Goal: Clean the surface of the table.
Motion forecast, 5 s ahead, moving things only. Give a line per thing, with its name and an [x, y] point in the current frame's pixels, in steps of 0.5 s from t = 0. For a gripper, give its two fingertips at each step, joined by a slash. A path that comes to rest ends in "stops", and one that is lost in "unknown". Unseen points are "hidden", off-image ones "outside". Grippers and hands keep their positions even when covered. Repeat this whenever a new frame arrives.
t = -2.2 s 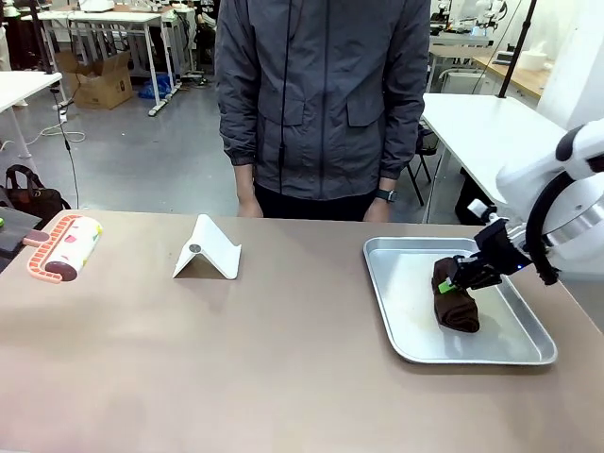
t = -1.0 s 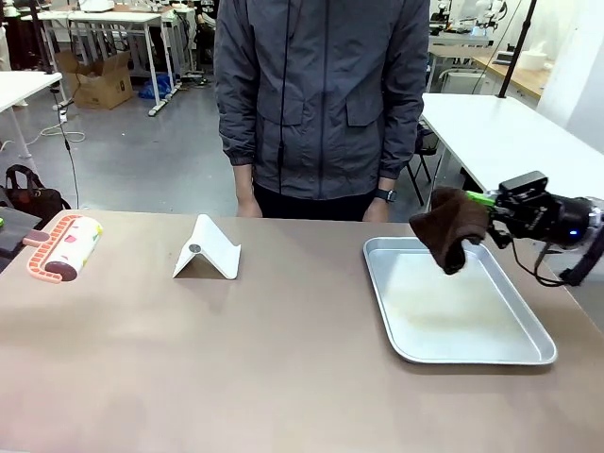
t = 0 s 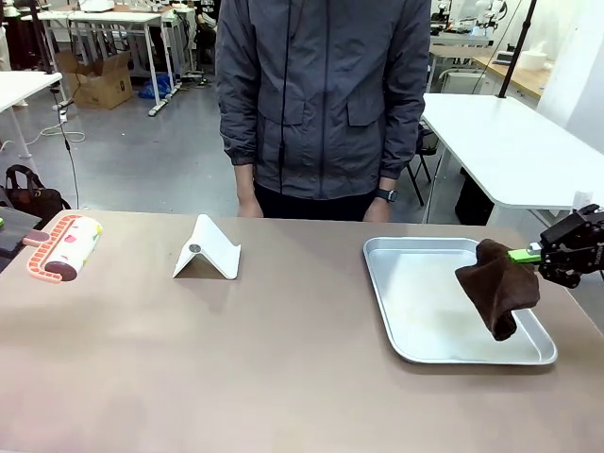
brown cloth: [498, 286] [499, 286] [500, 287] [500, 287] [481, 276] [404, 237] [349, 233] [328, 261] [308, 290] [315, 296] [315, 296]
pink lint roller with black handle: [46, 243] [46, 243] [46, 243] [46, 243] [59, 230] [126, 185] [179, 173] [203, 193] [227, 212] stops
robot's left gripper: outside outside outside outside [10, 221]/[10, 231] [105, 155]/[100, 164] [196, 152]/[188, 159] [216, 184]/[207, 188] [223, 196]/[214, 199] [224, 201]/[215, 204] [224, 201]/[215, 205]
robot's right gripper: [509, 262]/[510, 258] [510, 262]/[510, 258] [510, 262]/[510, 258] [510, 262]/[510, 258] [497, 258]/[497, 254] [406, 198]/[405, 194] [317, 207]/[315, 204] [293, 265]/[290, 263] [323, 273]/[320, 271] [332, 283]/[329, 282] [331, 284]/[328, 283]

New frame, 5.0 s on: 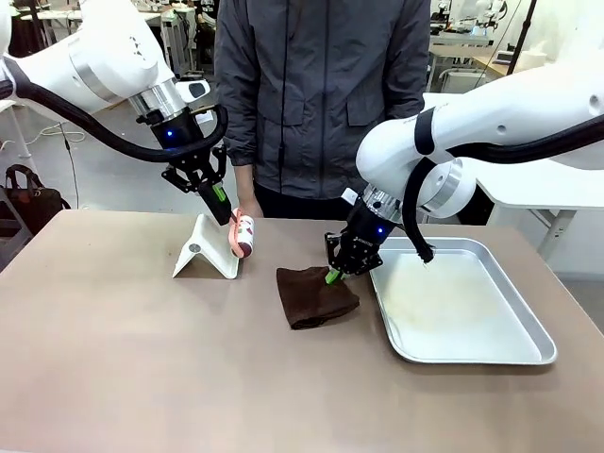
pink lint roller with black handle: [227, 216] [223, 220] [220, 232] [220, 235] [221, 235] [222, 230] [224, 226] [223, 227] [218, 238] [225, 246] [240, 251]
robot's left gripper: [224, 201]/[215, 205] [218, 206]/[209, 209] [215, 216]/[205, 219] [215, 218]/[206, 221] [216, 219]/[206, 222] [223, 210]/[186, 222] [221, 207]/[182, 219] [220, 209]/[181, 221] [214, 219]/[174, 229] [213, 219]/[172, 228] [212, 206]/[171, 218]
robot's right gripper: [331, 284]/[328, 283] [331, 284]/[328, 283] [331, 284]/[328, 283] [331, 284]/[328, 283] [331, 284]/[328, 283] [345, 289]/[319, 278] [349, 290]/[317, 277] [352, 291]/[317, 276] [350, 291]/[315, 275] [350, 294]/[315, 278] [352, 277]/[320, 258]

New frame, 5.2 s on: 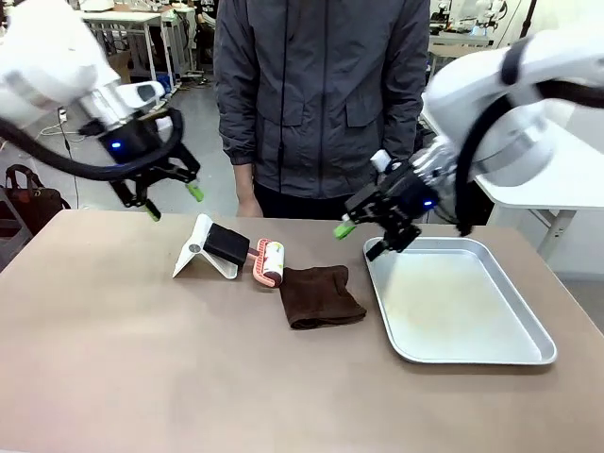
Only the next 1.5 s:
robot's left gripper: [202, 202]/[164, 219] [145, 205]/[123, 238] [128, 185]/[123, 223] [127, 183]/[121, 220]
robot's right gripper: [365, 260]/[336, 238] [425, 276]/[410, 241] [462, 266]/[456, 226] [455, 270]/[448, 231]

